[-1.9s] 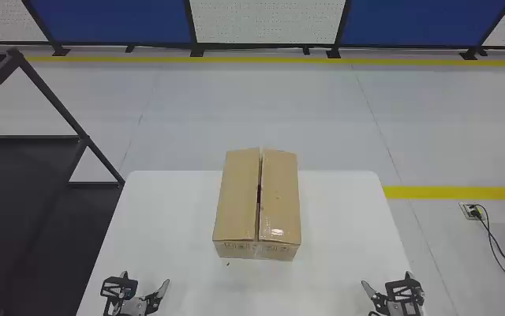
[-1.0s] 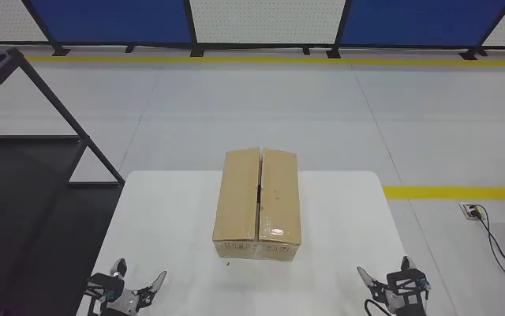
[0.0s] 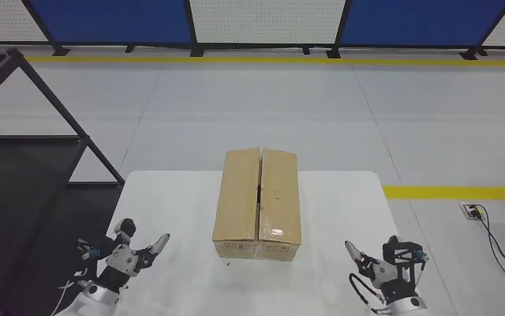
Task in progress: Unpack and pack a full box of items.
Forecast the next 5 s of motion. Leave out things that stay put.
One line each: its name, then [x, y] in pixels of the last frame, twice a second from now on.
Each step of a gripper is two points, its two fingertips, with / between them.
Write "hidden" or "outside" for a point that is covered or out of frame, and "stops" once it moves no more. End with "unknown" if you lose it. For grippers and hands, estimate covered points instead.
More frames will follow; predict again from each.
cardboard box: [257, 205] [257, 205] [257, 205] [257, 205] [261, 205] [264, 205] [270, 206] [277, 207] stops
robot's left gripper: [126, 220]/[170, 238] [145, 207]/[188, 223] [162, 210]/[203, 227] [177, 218]/[215, 239] [193, 220]/[229, 246] [184, 217]/[223, 237] [208, 218]/[245, 244] [238, 223]/[272, 256] [205, 218]/[243, 243] [178, 220]/[219, 244] [174, 219]/[214, 240]
robot's right gripper: [343, 243]/[394, 239] [339, 226]/[387, 231] [339, 231]/[386, 235] [336, 235]/[383, 237] [336, 237]/[383, 239] [338, 239]/[385, 241] [345, 241]/[392, 245] [331, 253]/[373, 245] [325, 268]/[362, 249] [307, 263]/[319, 257] [305, 252]/[312, 249]

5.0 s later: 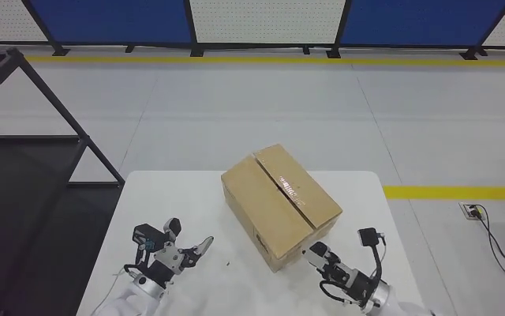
cardboard box: [279, 207] [279, 207] [279, 207] [278, 206] [278, 205] [276, 213] [273, 224] [270, 235] [267, 246] [264, 250] [264, 250]
robot's left gripper: [174, 219]/[214, 240] [165, 221]/[205, 239] [166, 220]/[206, 239] [163, 220]/[203, 237] [161, 219]/[201, 237] [153, 217]/[193, 232] [131, 215]/[172, 223] [127, 217]/[168, 222] [140, 216]/[183, 230] [157, 218]/[197, 239] [161, 219]/[201, 241]
robot's right gripper: [305, 252]/[312, 249] [300, 234]/[307, 238] [294, 230]/[300, 236] [284, 229]/[295, 231] [288, 223]/[288, 223] [288, 232]/[288, 232] [295, 249]/[295, 249] [301, 266]/[301, 266] [299, 281]/[299, 281] [296, 289]/[295, 285] [331, 282]/[324, 261]

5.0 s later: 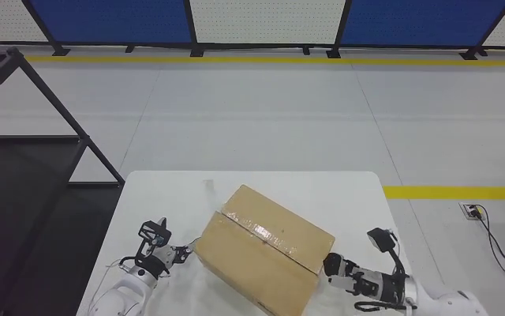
cardboard box: [264, 250] [264, 250] [258, 252] [253, 252] [249, 249] [252, 250] stops
robot's left gripper: [161, 219]/[201, 241] [164, 218]/[203, 241] [168, 217]/[207, 241] [166, 220]/[206, 244] [163, 223]/[203, 246] [149, 224]/[191, 245] [118, 222]/[158, 237] [110, 219]/[149, 225] [109, 219]/[148, 226] [88, 224]/[126, 223] [88, 224]/[126, 223]
robot's right gripper: [331, 282]/[324, 261] [342, 265]/[336, 254] [323, 265]/[323, 263] [309, 249]/[308, 250] [305, 232]/[306, 236] [339, 245]/[329, 243] outside/[327, 295] outside outside outside outside/[261, 300]

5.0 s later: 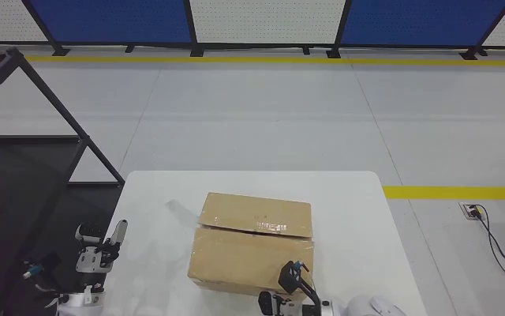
cardboard box: [252, 247] [252, 240] [252, 236] [253, 232] stops
robot's left gripper: [88, 224]/[126, 223] [88, 224]/[126, 223] [88, 224]/[126, 223] [88, 224]/[126, 223] [92, 224]/[138, 224] [123, 207]/[173, 225] [133, 204]/[178, 225] [152, 201]/[185, 227] [160, 189]/[190, 213] [139, 192]/[176, 207] [125, 205]/[165, 215]
robot's right gripper: outside/[261, 300] outside/[254, 289] [233, 313]/[250, 281] [237, 301]/[254, 272] outside/[265, 286] outside/[304, 274] [326, 309]/[314, 270] stops

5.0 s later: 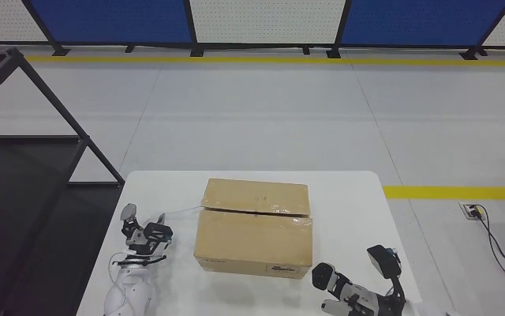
robot's left gripper: [125, 205]/[165, 215] [121, 210]/[161, 220] [112, 221]/[156, 225] [110, 230]/[154, 231] [110, 241]/[156, 241] [94, 251]/[146, 245] [98, 246]/[154, 250] [98, 246]/[154, 250] [98, 243]/[159, 249] [69, 253]/[130, 272] [72, 262]/[120, 298]
robot's right gripper: [326, 309]/[314, 270] [326, 309]/[314, 270] [326, 309]/[314, 270] [326, 309]/[314, 270] [326, 309]/[314, 270] [326, 309]/[314, 270] [326, 309]/[314, 270] [326, 309]/[314, 270] [326, 309]/[314, 270] [323, 308]/[312, 269] [325, 282]/[321, 245]

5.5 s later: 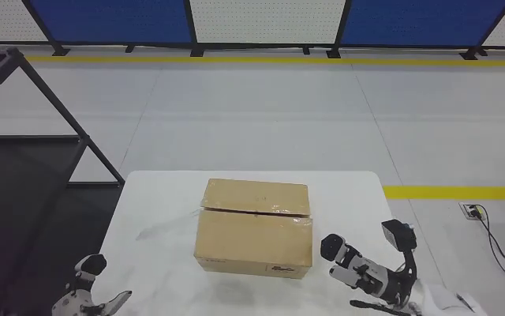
cardboard box: [254, 229] [254, 229] [254, 229] [254, 229] [254, 229] [254, 229] [254, 229] [254, 229] [252, 240] [252, 244] [252, 245]
robot's left gripper: [96, 254]/[130, 297] [122, 246]/[131, 288] [131, 237]/[140, 268] [144, 226]/[150, 244] [159, 229]/[162, 238] stops
robot's right gripper: [334, 273]/[323, 241] [350, 224]/[341, 217] [334, 229]/[328, 221] [328, 221]/[325, 217] [319, 220]/[317, 218] [313, 223]/[310, 220] [323, 246]/[306, 231] [327, 284]/[304, 252] [314, 312]/[299, 272] outside/[301, 288] outside/[301, 290]

